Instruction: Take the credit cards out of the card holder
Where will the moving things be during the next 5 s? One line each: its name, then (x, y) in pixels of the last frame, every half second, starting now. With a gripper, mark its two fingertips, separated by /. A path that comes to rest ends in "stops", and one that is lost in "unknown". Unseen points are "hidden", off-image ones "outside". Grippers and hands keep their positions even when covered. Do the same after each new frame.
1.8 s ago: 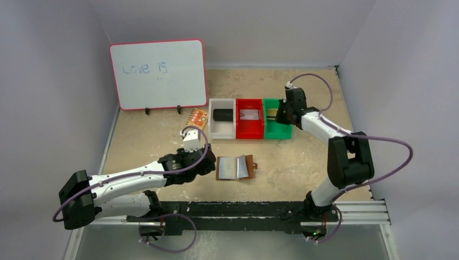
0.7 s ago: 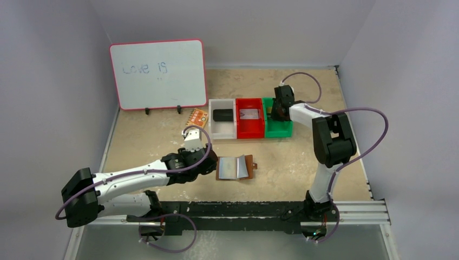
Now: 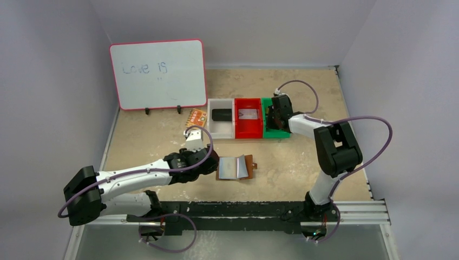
robot's left gripper: (196, 164)/(213, 161) (199, 164)/(216, 161) (194, 161)/(212, 156) (184, 158)/(201, 150) (182, 159)/(198, 151) (182, 159)/(197, 151) (182, 160)/(198, 151) (181, 158)/(196, 149) (180, 159)/(195, 150) (182, 159)/(198, 150) (202, 163)/(219, 158)
robot's right gripper: (267, 125)/(267, 125) (268, 121)/(272, 121) (246, 133)/(251, 133) (228, 161)/(236, 160) (222, 168)/(235, 166) (224, 169)/(233, 168) (225, 168)/(230, 167) (220, 165)/(234, 164) (222, 163)/(233, 163) (228, 161)/(235, 162) (233, 162)/(239, 163)

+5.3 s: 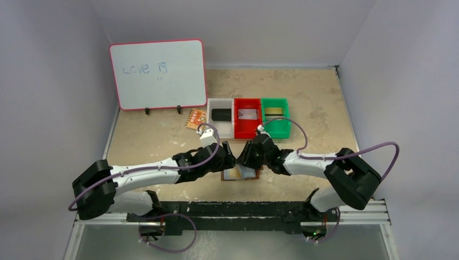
brown card holder: (240, 168) (241, 169) (241, 169) (241, 169) (242, 169) (247, 168) (250, 168) stops
gold credit card: (234, 169) (234, 169) (235, 169) (235, 169) (235, 169) (240, 168) hidden hidden hidden (246, 167) (246, 167)
robot's left gripper: (220, 162)/(235, 159) (238, 164)/(250, 159) (232, 165)/(243, 159) (231, 170)/(237, 167) (237, 170)/(238, 169) (241, 169)/(242, 169) (246, 170)/(248, 170) (258, 169)/(260, 169) (259, 175)/(261, 175) (249, 169)/(251, 169) (234, 163)/(238, 162)
robot's right gripper: (236, 162)/(241, 163) (238, 161)/(243, 164) (238, 162)/(243, 165) (239, 162)/(243, 165) (239, 161)/(243, 164) (240, 155)/(247, 160) (250, 151)/(257, 156) (258, 154)/(261, 156) (258, 158)/(261, 160) (255, 162)/(257, 163) (253, 158)/(256, 160)

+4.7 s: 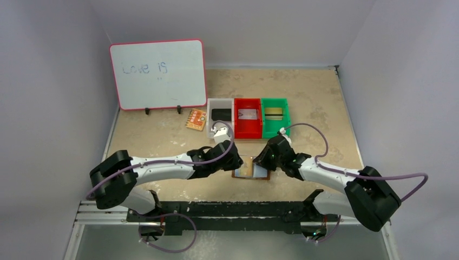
robot's left gripper: (239, 162)/(242, 162) (234, 163)/(238, 163) (236, 165)/(241, 164) (233, 165)/(238, 164) stops
robot's right gripper: (254, 161)/(256, 162) (251, 159)/(255, 161) (249, 165)/(253, 167) (244, 165)/(247, 167) (243, 165)/(245, 166) (243, 164)/(245, 165) (244, 163)/(245, 164) (246, 163)/(246, 163) (247, 163)/(247, 163) stops

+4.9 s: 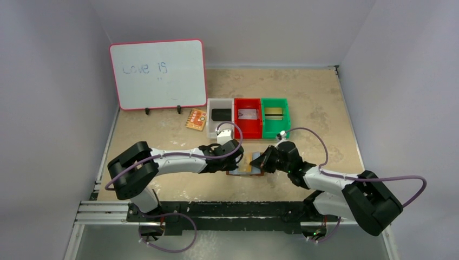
gold credit card: (247, 162) (242, 165) (243, 165) (246, 164) (245, 163) (246, 162) (248, 162) (249, 162) (254, 158) (274, 129) (276, 117)
robot's left gripper: (233, 164)/(234, 164) (230, 162)/(235, 162) (236, 166)/(238, 166) (236, 165)/(237, 165) (237, 165)/(238, 165) (237, 165)/(238, 165) (237, 165)/(238, 165) (239, 166)/(240, 166) (239, 165)/(240, 165) (232, 165)/(235, 165) (213, 158)/(226, 157)
robot's right gripper: (251, 163)/(251, 163) (246, 165)/(246, 165) (246, 165)/(246, 165) (250, 164)/(250, 164) (247, 163)/(248, 164) (246, 161)/(246, 162) (250, 161)/(250, 161) (249, 162)/(249, 163) (254, 158)/(254, 158) (278, 127)/(278, 127) (277, 115)/(277, 115)

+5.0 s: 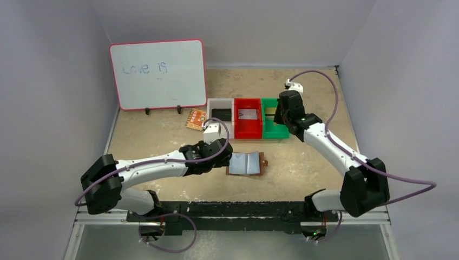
gold credit card: (277, 117) (268, 120) (264, 119) (269, 113) hidden hidden hidden hidden hidden (270, 113) (270, 113)
robot's left gripper: (214, 158)/(227, 157) (196, 157)/(210, 155) (195, 159)/(209, 157) (195, 158)/(208, 156) (194, 158)/(208, 156) (189, 158)/(203, 156) (185, 158)/(200, 155) stops
robot's right gripper: (278, 115)/(278, 115) (266, 121)/(266, 121) (262, 120)/(262, 120) (272, 106)/(272, 106) (270, 112)/(270, 112) (271, 111)/(271, 111) (270, 108)/(270, 108) (270, 110)/(270, 107) (272, 112)/(274, 106) (272, 110)/(275, 104) (265, 113)/(274, 111)

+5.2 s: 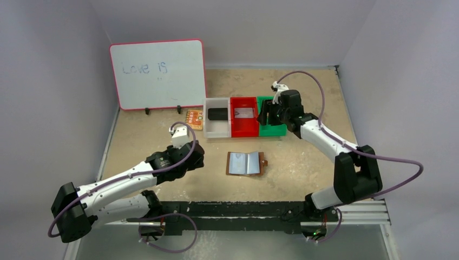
robot's left gripper: (185, 161)/(200, 158) (186, 161)/(201, 158) (190, 162)/(204, 159) (194, 156)/(208, 152) (190, 152)/(204, 146) (187, 154)/(202, 147) (186, 154)/(201, 147) (186, 154)/(200, 147) (186, 154)/(200, 148) (189, 155)/(204, 149) (202, 158)/(216, 154)
robot's right gripper: (258, 119)/(269, 118) (251, 126)/(263, 126) (250, 130)/(260, 130) (262, 119)/(279, 120) (239, 153)/(254, 153) (233, 157)/(247, 158) (231, 159)/(244, 159) (232, 160)/(244, 160) (232, 159)/(242, 160) (236, 160)/(243, 160) (240, 159)/(248, 160)

